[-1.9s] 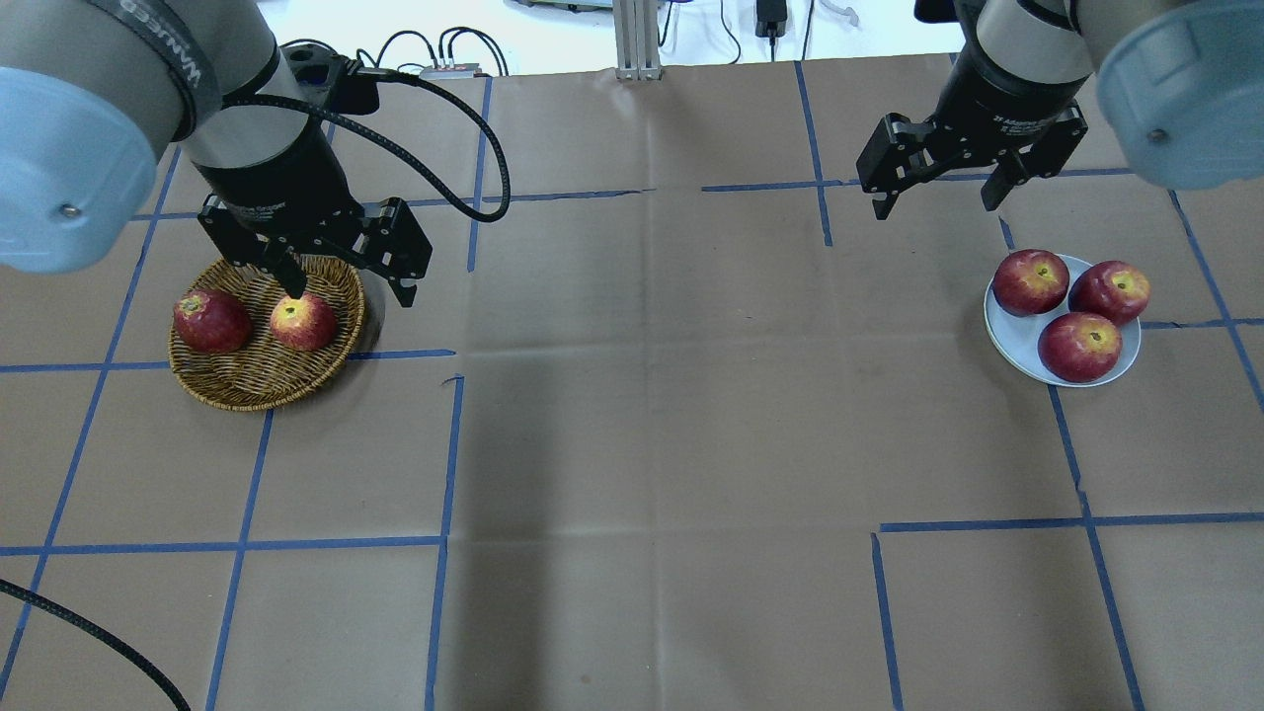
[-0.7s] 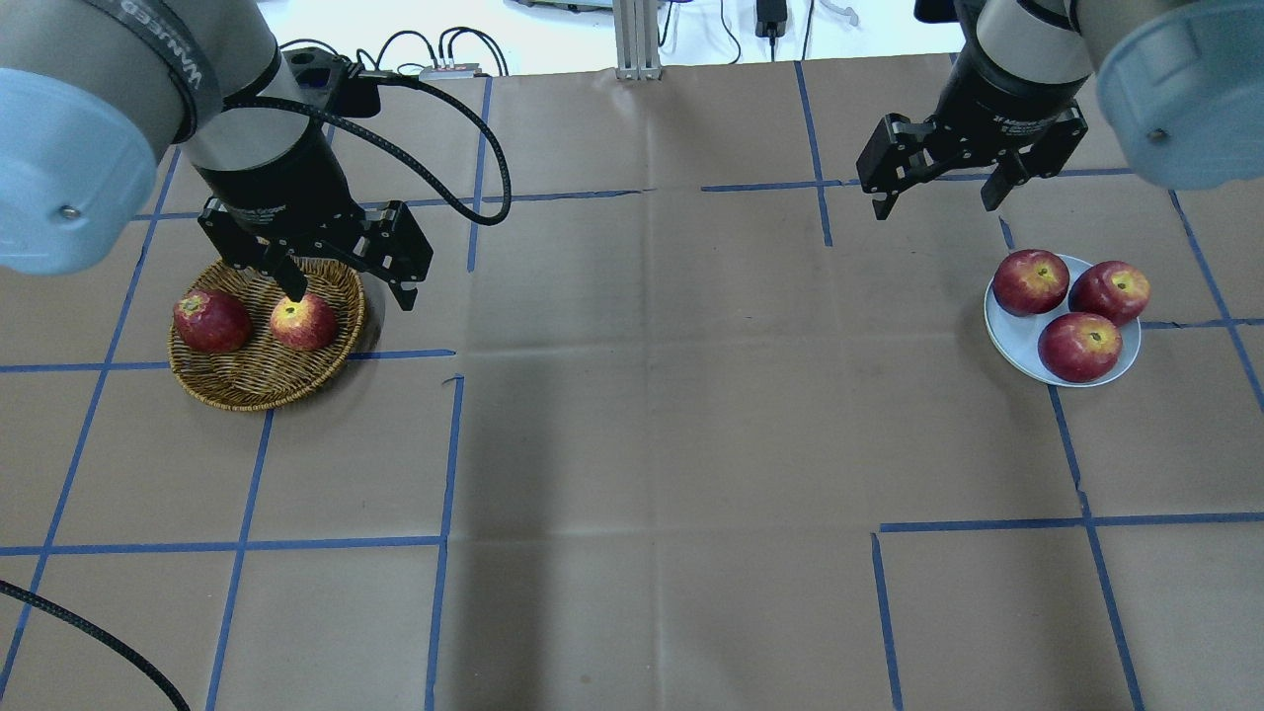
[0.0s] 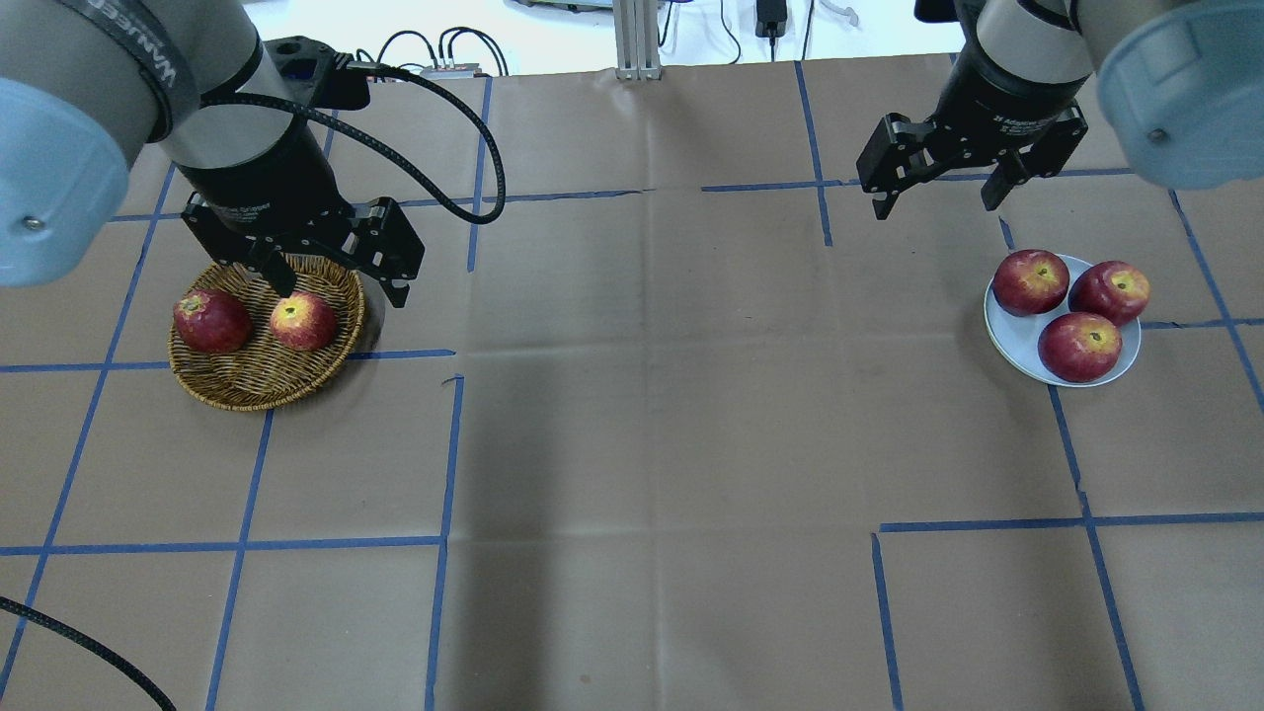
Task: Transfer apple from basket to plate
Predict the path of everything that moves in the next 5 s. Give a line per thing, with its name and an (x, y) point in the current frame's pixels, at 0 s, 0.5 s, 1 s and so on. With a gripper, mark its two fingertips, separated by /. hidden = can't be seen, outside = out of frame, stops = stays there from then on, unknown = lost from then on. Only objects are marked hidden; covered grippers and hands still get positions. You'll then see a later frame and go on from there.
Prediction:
red-yellow apple: (302, 322) (302, 322) (302, 322) (302, 322) (302, 322) (297, 320) (292, 308) (443, 285) (575, 287) (627, 332) (636, 338)
robot's left gripper: (296, 289)/(399, 298) (292, 291)/(393, 297) (291, 274)/(371, 290) (258, 276)/(320, 300) (265, 284)/(317, 312) (271, 311)/(318, 334) (284, 309)/(312, 323) (391, 269)/(427, 278) (575, 290)/(615, 297) (611, 336)/(648, 343) (622, 339)/(658, 345)

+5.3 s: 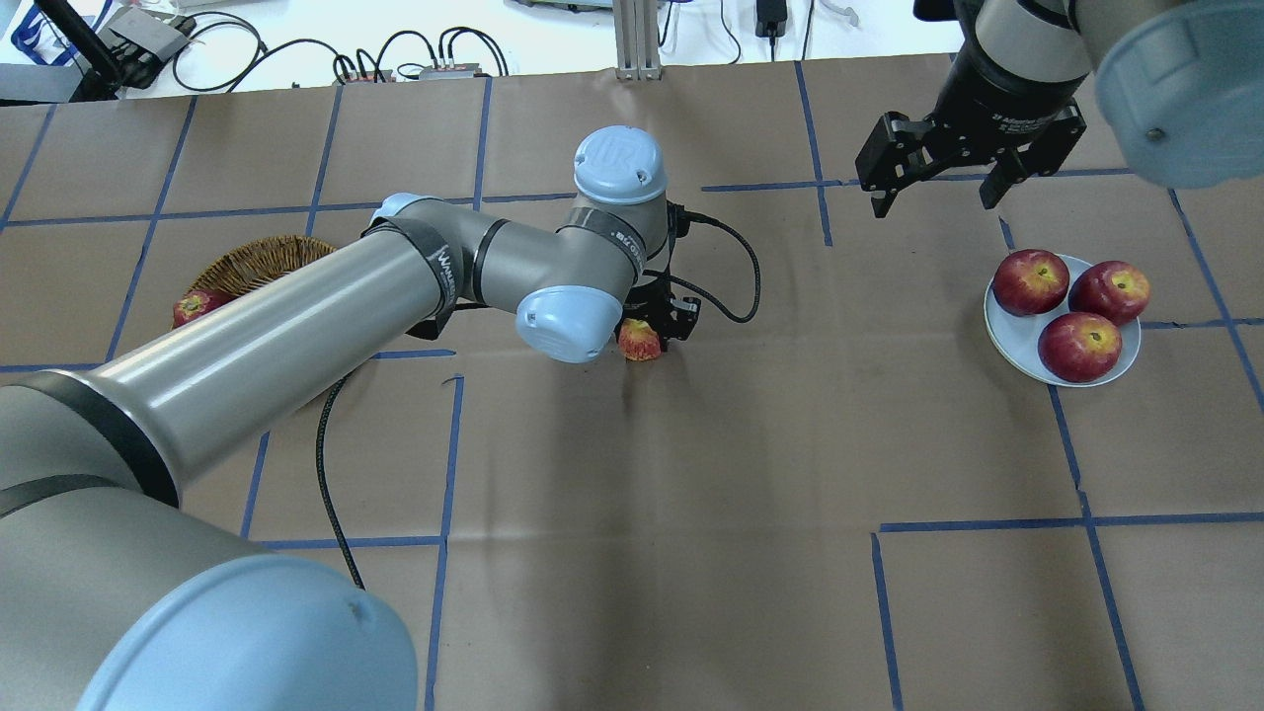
red-yellow apple: (640, 336) (642, 333) (643, 331) (644, 330) (644, 330) (643, 331) (642, 334) (643, 337) (643, 311) (692, 247) (905, 188)
robot's left gripper: (624, 337)/(661, 343) (602, 306)/(671, 316) (512, 234)/(597, 239) (420, 207)/(514, 214) (348, 235)/(444, 241) (297, 250)/(393, 251) (240, 272)/(348, 271) (196, 317)/(314, 315) (192, 302)/(309, 301) (207, 260)/(317, 261) (216, 272)/(325, 275)
robot's right gripper: (881, 208)/(980, 201) (879, 205)/(978, 198) (871, 197)/(970, 190) (777, 206)/(868, 201) (663, 245)/(743, 244) (616, 285)/(688, 283) (611, 327)/(679, 323) (614, 340)/(679, 335) (624, 324)/(661, 322) (663, 250)/(704, 250) (875, 185)/(922, 182)

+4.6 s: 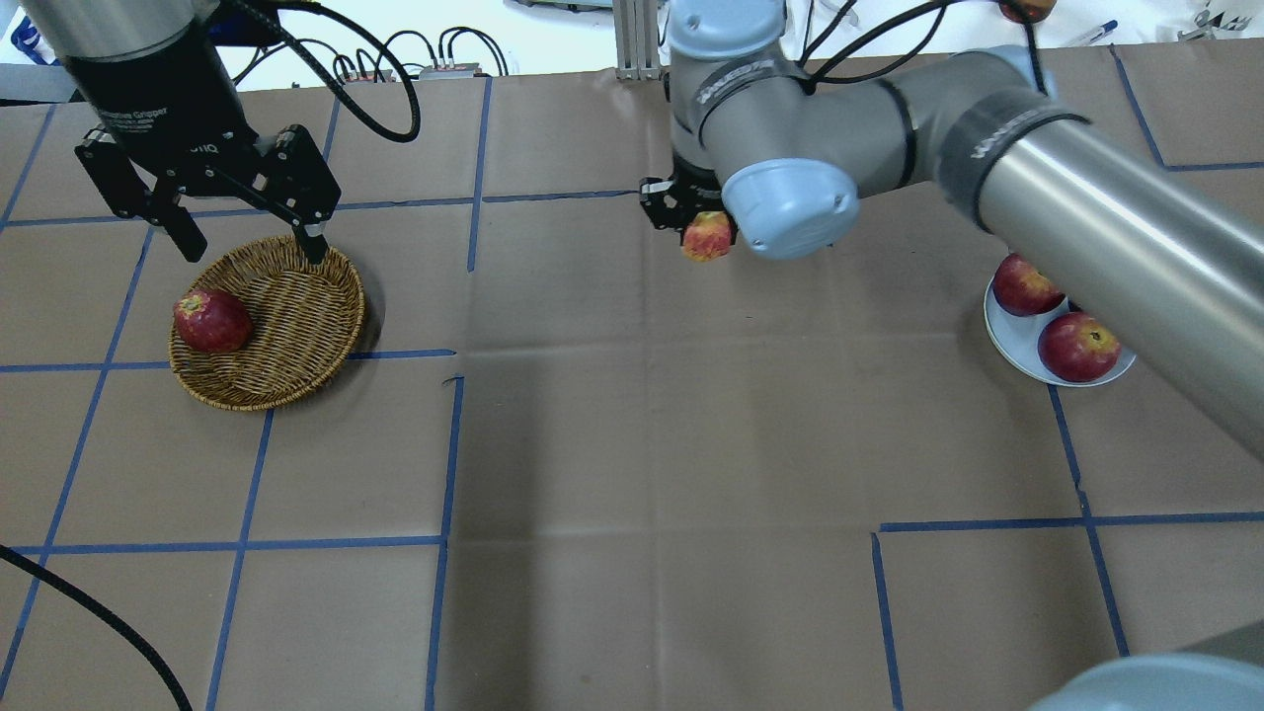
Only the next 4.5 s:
red-yellow apple: (709, 235) (937, 180) (1016, 210) (1071, 255) (1108, 286) (1101, 285) stops
robot's left gripper: (206, 257)/(317, 258) (217, 279)/(326, 281) (209, 307)/(323, 309) (209, 315)/(322, 317) (205, 316)/(319, 318) (205, 318)/(320, 320) (206, 321)/(321, 323) (207, 324)/(321, 324) (205, 314)/(318, 314) (204, 311)/(318, 311)
robot's right gripper: (684, 239)/(726, 239) (909, 181)/(956, 176) (1067, 221)/(1111, 212) (1097, 276)/(1139, 267) (1088, 295)/(1127, 286) (1076, 287)/(1148, 272) (1061, 228)/(1139, 210) (958, 207)/(1049, 197) (886, 227)/(983, 219) (885, 227)/(984, 220)

